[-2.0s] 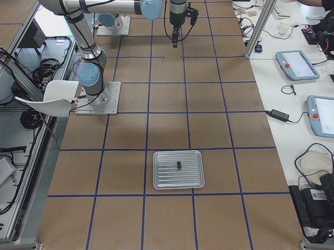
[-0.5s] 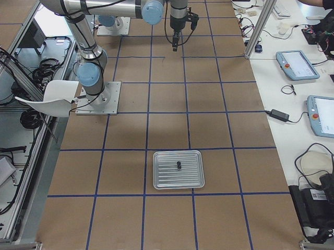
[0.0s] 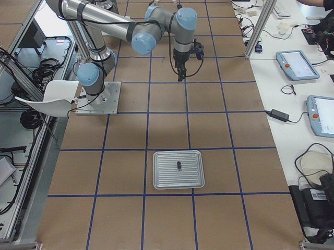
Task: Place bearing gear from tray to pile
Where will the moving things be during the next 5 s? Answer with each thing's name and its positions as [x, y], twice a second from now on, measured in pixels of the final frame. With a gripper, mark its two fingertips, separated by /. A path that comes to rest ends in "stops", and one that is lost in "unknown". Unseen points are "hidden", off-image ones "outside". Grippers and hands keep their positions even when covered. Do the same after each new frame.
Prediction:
small black bearing gear: [178, 163] [178, 163] [178, 163] [178, 163] [178, 163] [178, 163] [178, 163] [183, 150] [188, 128] [191, 91] [189, 66]
robot's right gripper: [177, 67]/[180, 80] [174, 105]/[184, 118] [169, 136]/[184, 144] [169, 155]/[185, 158] [171, 162]/[187, 163] [171, 162]/[186, 163] [176, 163]/[183, 163] [179, 159]/[184, 159] [187, 126]/[192, 127] [195, 83]/[197, 85] [185, 54]/[186, 57]

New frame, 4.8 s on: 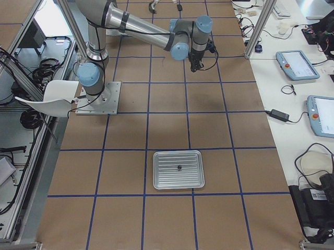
small black bearing gear: [194, 71] [183, 59] [174, 52] [171, 53] [171, 53] [171, 53] [171, 53] [171, 53] [171, 53] [171, 53] [175, 43]
robot's left gripper: outside outside outside outside [175, 8]/[175, 16] [172, 36]/[172, 44] [172, 43]/[173, 51] [172, 45]/[172, 53] [172, 47]/[173, 55] [172, 51]/[172, 55] [174, 48]/[174, 51]
robot's right gripper: [190, 63]/[191, 66] [178, 49]/[179, 52] [173, 48]/[174, 51] [184, 47]/[185, 56] [196, 69]/[198, 80] [195, 108]/[194, 122] [187, 138]/[184, 153] [191, 156]/[189, 172] [185, 159]/[183, 173] [182, 161]/[180, 173] [181, 163]/[180, 172]

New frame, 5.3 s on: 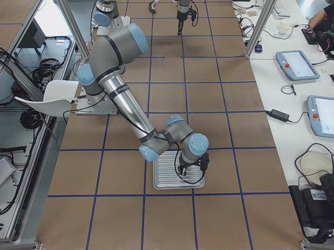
small black bearing gear: [179, 34] [176, 24] [173, 13] [171, 9] [171, 10] [171, 11] [171, 11] hidden hidden hidden hidden
small black bearing gear: [179, 168] [185, 157] [192, 147] [192, 117] [186, 73] [180, 54] [174, 50] stops
robot's left gripper: [179, 34]/[179, 36] [178, 10]/[178, 12] [172, 7]/[172, 8] [172, 8]/[172, 9] outside/[173, 3] outside/[176, 2] [179, 2]/[179, 6] [178, 11]/[178, 16] [173, 29]/[174, 35] [170, 41]/[171, 48] [171, 45]/[172, 52]
robot's right gripper: [181, 163]/[180, 171] [181, 165]/[180, 169] [186, 156]/[186, 160] [201, 109]/[201, 112] [192, 64]/[190, 67] [177, 47]/[176, 49] [175, 46]/[171, 50] [186, 47]/[181, 56] [190, 55]/[187, 65] [185, 50]/[183, 61] [182, 47]/[180, 58]

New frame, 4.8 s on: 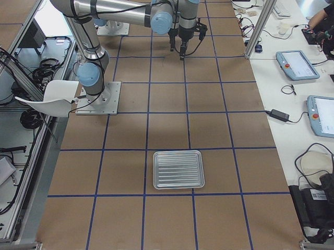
robot's left gripper: [171, 43]/[172, 50] [171, 46]/[172, 52] [174, 46]/[174, 48] [178, 26]/[178, 28] [176, 10]/[175, 12] [175, 8]/[175, 10] [175, 10]/[175, 12] [174, 11]/[174, 12] [173, 11]/[173, 13] [173, 11]/[173, 13] [176, 2]/[176, 6]
robot's right gripper: [184, 49]/[182, 59] [179, 48]/[177, 58] [178, 49]/[176, 59] [178, 46]/[175, 56] [176, 43]/[174, 53] stops

